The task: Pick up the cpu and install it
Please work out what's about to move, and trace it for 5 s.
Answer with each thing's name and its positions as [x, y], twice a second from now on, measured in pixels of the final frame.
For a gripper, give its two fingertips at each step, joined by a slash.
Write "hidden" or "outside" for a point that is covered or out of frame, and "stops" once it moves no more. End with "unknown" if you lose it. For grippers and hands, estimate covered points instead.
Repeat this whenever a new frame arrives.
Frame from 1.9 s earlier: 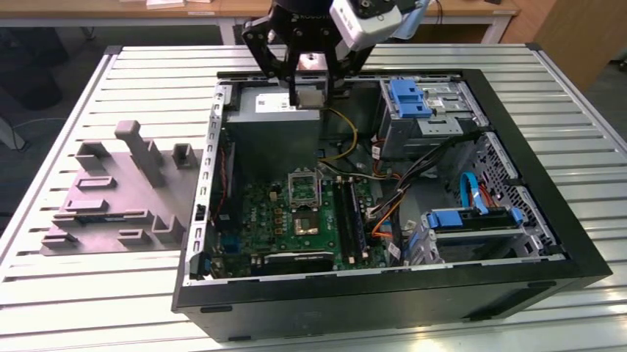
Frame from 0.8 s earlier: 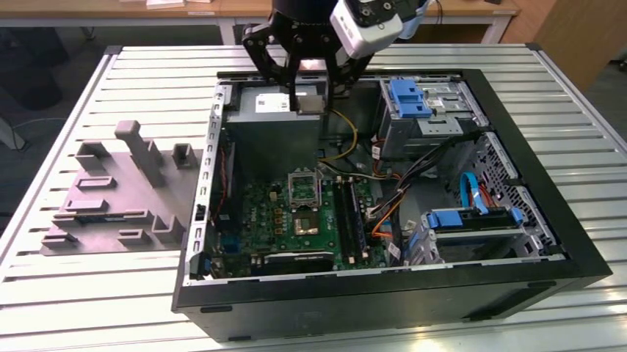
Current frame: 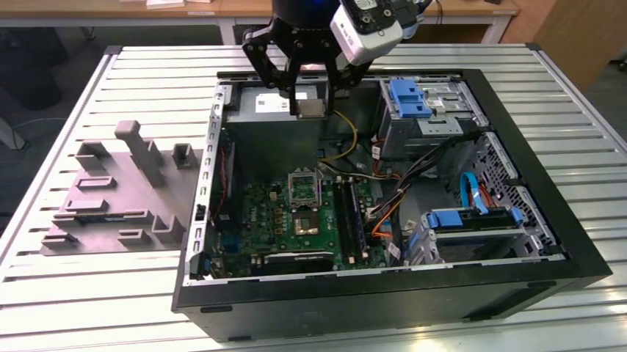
square silver CPU chip: [312, 108] [312, 108] [311, 109] [311, 114] [311, 118] [311, 124] [311, 130] [311, 133] [310, 135] stops
gripper: [327, 113]/[297, 114] [327, 113]/[297, 114] [327, 113]/[297, 114] [327, 117]/[297, 118] [327, 124]/[298, 125] [327, 130]/[298, 131] [326, 136]/[298, 137] [326, 138]/[298, 140] stops

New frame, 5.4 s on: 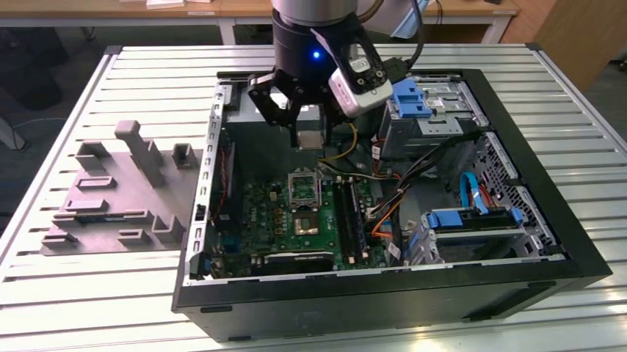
square silver CPU chip: [310, 140] [310, 142] [310, 144] [310, 145] [311, 147] [310, 151] [310, 156] [310, 160] [310, 163] stops
gripper: [326, 144]/[298, 145] [326, 147]/[298, 149] [326, 148]/[298, 149] [326, 148]/[298, 150] [326, 151]/[298, 153] [326, 156]/[299, 158] [326, 161]/[299, 162] [325, 165]/[299, 166] stops

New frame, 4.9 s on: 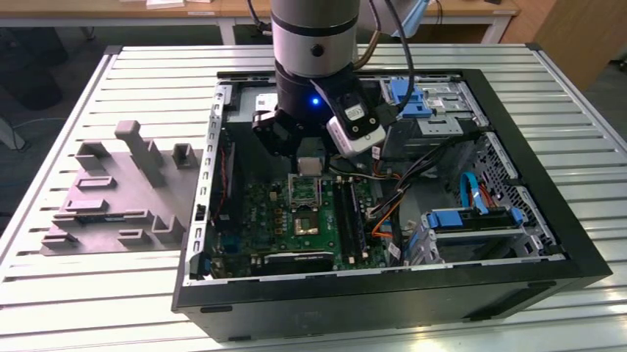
square silver CPU chip: [310, 166] [310, 167] [310, 168] [310, 170] [309, 172] [309, 175] [309, 176] [309, 178] [309, 179] [309, 182] [309, 187]
gripper: [325, 170]/[299, 171] [325, 171]/[299, 172] [325, 172]/[299, 173] [325, 173]/[299, 175] [325, 175]/[299, 177] [324, 179]/[299, 180] [324, 180]/[299, 181] [324, 180]/[299, 181] [325, 181]/[299, 183] [325, 186]/[300, 187] [324, 191]/[299, 193]

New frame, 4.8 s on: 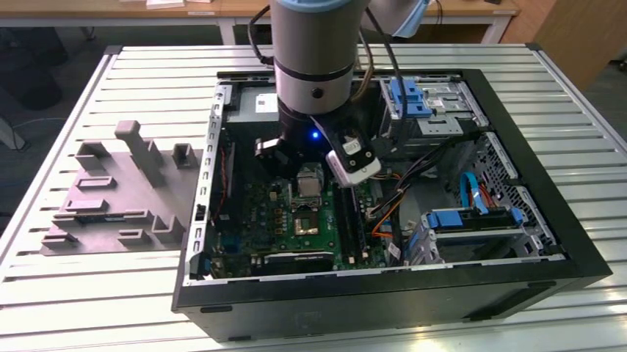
square silver CPU chip: [309, 186] [309, 189] [310, 192] [310, 195] [310, 196] [310, 197] [310, 199] [309, 201] [309, 204] [308, 207] [308, 210]
gripper: [324, 189]/[299, 191] [324, 193]/[299, 195] [325, 195]/[300, 196] [325, 197]/[300, 199] [324, 201]/[300, 203] [324, 202]/[300, 204] [324, 202]/[300, 204] [324, 202]/[300, 204] [325, 205]/[301, 207] [324, 208]/[300, 210] [323, 212]/[299, 213]

